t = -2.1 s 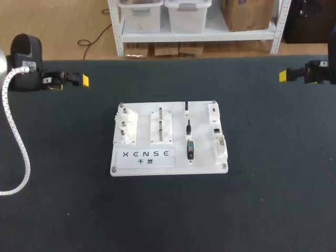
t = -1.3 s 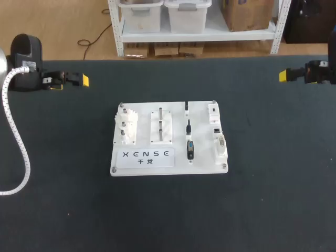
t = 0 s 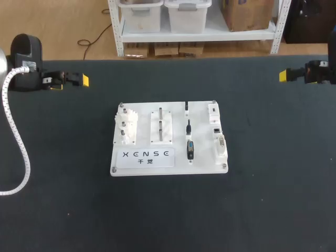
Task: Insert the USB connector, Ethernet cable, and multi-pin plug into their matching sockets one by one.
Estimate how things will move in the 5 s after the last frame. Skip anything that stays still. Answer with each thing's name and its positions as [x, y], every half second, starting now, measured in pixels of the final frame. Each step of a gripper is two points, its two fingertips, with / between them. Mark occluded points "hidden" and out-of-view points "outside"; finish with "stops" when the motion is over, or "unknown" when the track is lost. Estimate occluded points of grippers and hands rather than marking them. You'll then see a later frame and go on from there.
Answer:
robot's right gripper: [282, 78]/[306, 80] [281, 79]/[305, 80] [238, 70]/[265, 72] [198, 85]/[229, 85] [184, 97]/[215, 96] [180, 100]/[210, 99] [182, 101]/[212, 102] [176, 102]/[206, 105] [176, 105]/[204, 107] [183, 106]/[196, 107] [184, 107]/[193, 108]

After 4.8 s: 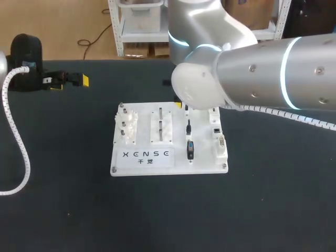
black USB connector: [186, 106] [186, 106] [187, 100] [208, 100] [213, 103] [215, 104] stops
robot's right gripper: [183, 107]/[194, 108] [185, 106]/[190, 106] [187, 99]/[190, 99] [207, 99]/[210, 100] [215, 103]/[218, 104] [215, 103]/[217, 104] [215, 103]/[218, 104] [215, 103]/[218, 103] [215, 103]/[218, 104] [215, 106]/[218, 106] [210, 101]/[221, 101]

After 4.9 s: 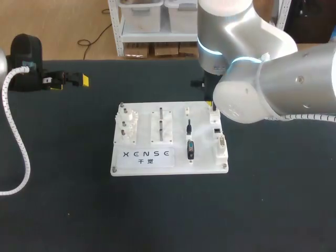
black Ethernet plug: [188, 127] [188, 127] [188, 127] [188, 127] [188, 124] [201, 119] [213, 122] [218, 123] stops
robot's right gripper: [213, 104]/[220, 105] [191, 103]/[220, 104] [179, 124]/[211, 125] [185, 130]/[199, 130] [188, 128]/[192, 128] [197, 120]/[202, 121] [213, 125]/[218, 125] [217, 125]/[221, 125] [217, 126]/[221, 126] [217, 129]/[222, 129] [201, 122]/[223, 122]

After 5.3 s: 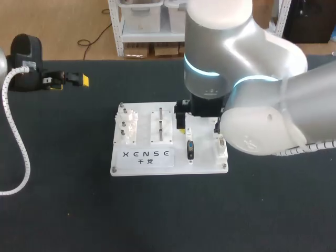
black multi-pin plug: [190, 150] [190, 150] [190, 150] [190, 150] [192, 148] [197, 141] [213, 135] [222, 133] [224, 136] stops
robot's right gripper: [187, 132]/[220, 131] [175, 143]/[208, 141] [175, 149]/[206, 148] [186, 151]/[199, 151] [190, 149]/[195, 149] [193, 138]/[199, 138] [212, 133]/[218, 133] [220, 132]/[226, 132] [222, 135]/[228, 135] stops

